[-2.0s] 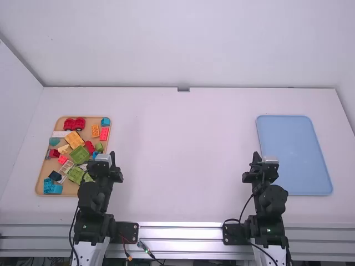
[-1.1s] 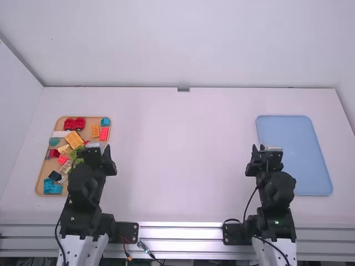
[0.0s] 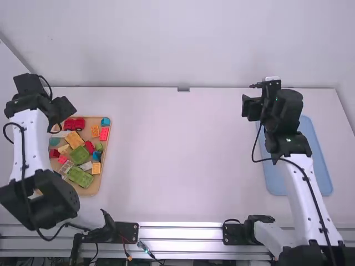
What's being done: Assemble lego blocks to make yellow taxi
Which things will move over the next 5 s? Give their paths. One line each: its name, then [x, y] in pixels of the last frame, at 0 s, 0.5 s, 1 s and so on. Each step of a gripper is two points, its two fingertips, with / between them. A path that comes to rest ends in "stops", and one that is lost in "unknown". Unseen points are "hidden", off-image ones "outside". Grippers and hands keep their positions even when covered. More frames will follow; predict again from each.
yellow lego car base with wheels: [74, 140] [74, 140] [74, 140] [74, 140] [74, 140] [75, 140] [76, 142] [77, 125] [128, 123] [175, 146] [180, 155]
robot's left gripper: [51, 123]/[70, 110] [46, 139]/[64, 123] [58, 139]/[73, 127] [67, 142]/[83, 131] [69, 149]/[83, 138] [72, 150]/[85, 140] [74, 147]/[84, 140] [69, 129]/[80, 122] [130, 117]/[141, 120] [171, 142]/[174, 153] [178, 151]/[179, 161]
robot's right gripper: [243, 95]/[267, 92] [236, 87]/[262, 82] [235, 88]/[262, 83] stops

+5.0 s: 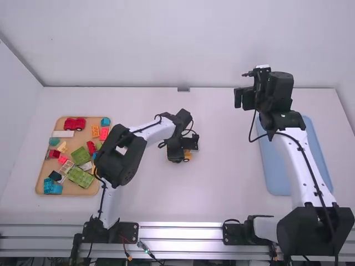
robot's left gripper: [178, 151]/[179, 161] [178, 155]/[180, 166] [177, 152]/[179, 171] [176, 125]/[182, 146] [102, 106]/[125, 110] [74, 130]/[99, 125] [82, 155]/[103, 153] [83, 161]/[98, 159] [86, 164]/[99, 162] [90, 168]/[101, 167] [92, 170]/[102, 169]

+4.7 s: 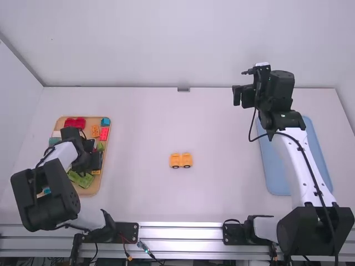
yellow square lego brick: [96, 168] hidden hidden hidden [96, 167] [115, 135] [139, 114] [164, 112] [171, 116] stops
robot's left gripper: [90, 168]/[101, 167] [91, 168]/[100, 167] [92, 171]/[100, 169] [93, 170]/[100, 169] [92, 169]/[99, 168] [94, 139]/[100, 139] [147, 111]/[151, 116] [167, 111]/[169, 117] [173, 116]/[174, 121] stops
robot's right gripper: [233, 87]/[259, 81] [233, 87]/[259, 81] [234, 84]/[260, 80] [234, 84]/[260, 81] [234, 83]/[260, 80] [221, 87]/[243, 80] [197, 105]/[203, 92] [185, 115]/[185, 97] [176, 117]/[174, 102] [171, 119]/[169, 107] [171, 117]/[169, 109]

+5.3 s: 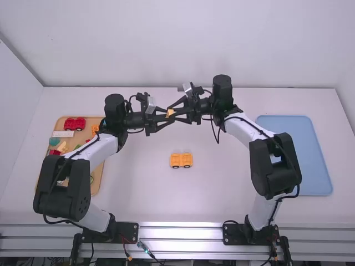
yellow square lego brick: [170, 114] [171, 113] [171, 111] [193, 122] [212, 145] [213, 154] [212, 151] [209, 157] [215, 157] hidden [209, 158]
robot's left gripper: [173, 113]/[174, 119] [172, 112]/[174, 121] [170, 110]/[175, 128] [159, 110]/[171, 122] [150, 102]/[165, 114] [149, 102]/[165, 113] [149, 103]/[164, 115] [149, 103]/[164, 115] [149, 103]/[164, 115] [149, 105]/[164, 116] [147, 107]/[163, 117]
robot's right gripper: [169, 117]/[168, 110] [169, 117]/[168, 111] [170, 109]/[170, 104] [188, 115]/[193, 112] [206, 138]/[212, 137] [212, 147]/[218, 150] [211, 142]/[217, 145] [201, 155]/[206, 151] [211, 154]/[215, 149] [205, 164]/[206, 158] [205, 160]/[205, 154]

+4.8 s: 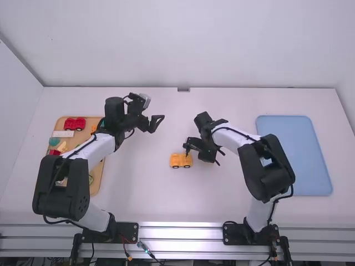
robot's left gripper: [147, 106]/[163, 116] [147, 107]/[163, 118] [147, 108]/[163, 118] [147, 108]/[163, 118] [159, 119]/[167, 137] [169, 132]/[169, 155] [173, 135]/[173, 157] [173, 135]/[173, 157] [173, 135]/[174, 158] [174, 138]/[174, 160] [180, 147]/[180, 168]
robot's right gripper: [204, 160]/[205, 154] [204, 160]/[204, 154] [203, 167]/[203, 148] [198, 159]/[199, 139] [204, 148]/[207, 127] [205, 153]/[209, 132] [204, 163]/[207, 142] [206, 167]/[206, 150] [205, 164]/[205, 153] [205, 162]/[205, 156] [205, 163]/[205, 157]

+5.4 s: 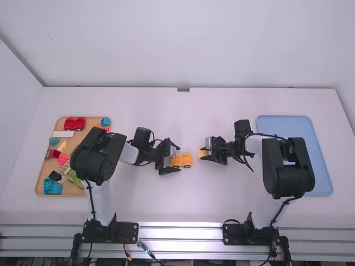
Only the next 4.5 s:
yellow square lego brick: [203, 154] [195, 155] [186, 156] stops
robot's right gripper: [201, 158]/[200, 151] [188, 161]/[187, 154] [185, 160]/[185, 153] [185, 158]/[185, 152] [184, 159]/[184, 153] [184, 158]/[184, 152] [184, 157]/[184, 151] [184, 157]/[184, 151] stops

